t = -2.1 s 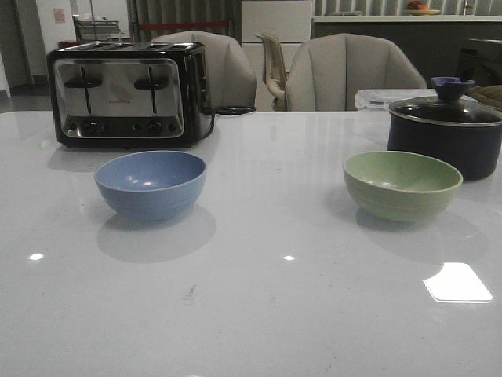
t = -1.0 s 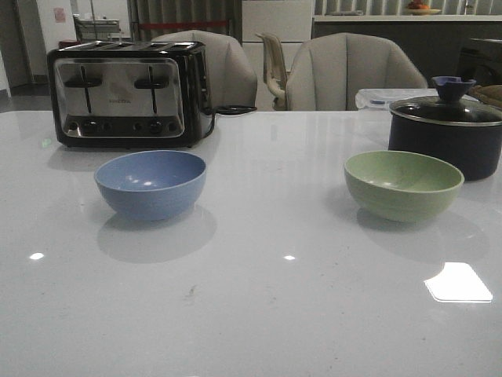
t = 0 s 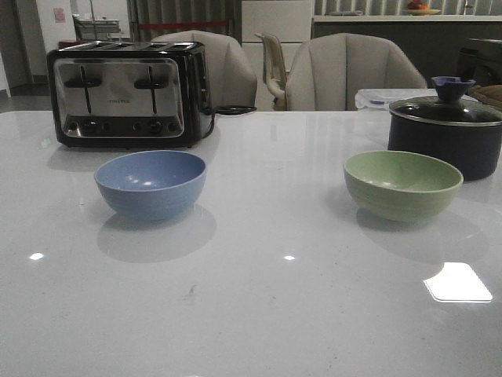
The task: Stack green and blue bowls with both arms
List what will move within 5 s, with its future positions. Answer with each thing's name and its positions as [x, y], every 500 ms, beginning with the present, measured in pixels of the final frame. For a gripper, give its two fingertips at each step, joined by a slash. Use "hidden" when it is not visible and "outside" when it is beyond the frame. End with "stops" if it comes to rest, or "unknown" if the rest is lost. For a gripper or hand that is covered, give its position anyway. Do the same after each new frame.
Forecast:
green bowl: [403, 186] [403, 186] [403, 186] [403, 186] [397, 184] [339, 155] [279, 214] stops
robot's left gripper: outside outside outside outside outside outside outside outside outside outside/[35, 119] [81, 164]/[114, 170]
robot's right gripper: outside outside [459, 147]/outside [425, 186]/[467, 189] [437, 189]/[453, 190] [372, 148]/[387, 148] [312, 206]/[331, 204] [308, 123]/[348, 119] [455, 66]/outside outside outside

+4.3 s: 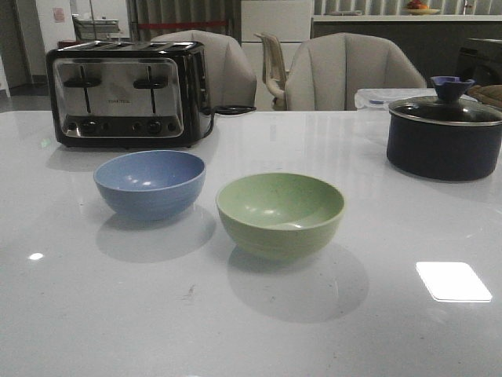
blue bowl: [151, 185] [150, 184] [149, 184] [165, 184] [208, 187] [250, 190] [276, 192] stops
robot's left gripper: outside [49, 139]/[85, 145] [96, 183]/[123, 188] [102, 158]/[111, 160] [188, 87]/[198, 89] [229, 163]/[247, 169] [192, 77]/[237, 85] [34, 7]/[86, 12] outside outside outside

